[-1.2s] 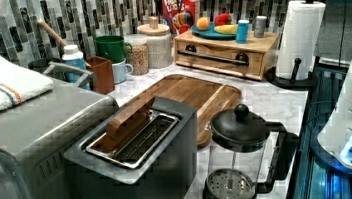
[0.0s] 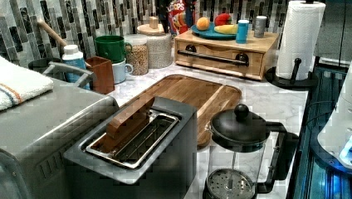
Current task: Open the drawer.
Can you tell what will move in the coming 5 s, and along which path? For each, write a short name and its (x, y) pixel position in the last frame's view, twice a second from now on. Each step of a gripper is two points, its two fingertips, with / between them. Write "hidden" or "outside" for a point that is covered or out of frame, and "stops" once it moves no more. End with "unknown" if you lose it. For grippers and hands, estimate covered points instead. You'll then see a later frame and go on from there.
wooden drawer with black handle: (224, 53) (224, 53) (224, 53) (224, 53) (224, 53) (224, 53) (224, 53) (224, 53) (222, 54) (218, 58) (211, 64)
black robot gripper: (167, 21)/(188, 16) (181, 27)/(196, 21) (192, 33)/(203, 26) (193, 40)/(203, 31) (192, 50)/(202, 40) (196, 61)/(206, 51) (200, 70)/(211, 60) (201, 71)/(212, 62) (197, 74)/(208, 65) (187, 78)/(200, 70) (174, 85)/(189, 77)

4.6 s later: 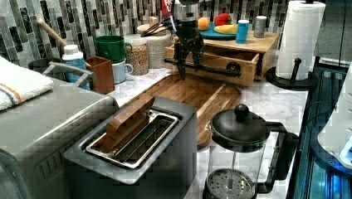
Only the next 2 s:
wooden drawer with black handle: (216, 60) (210, 65) (206, 69) stops
black robot gripper: (183, 80)/(196, 71) (172, 87)/(187, 78) (166, 91)/(181, 82) stops

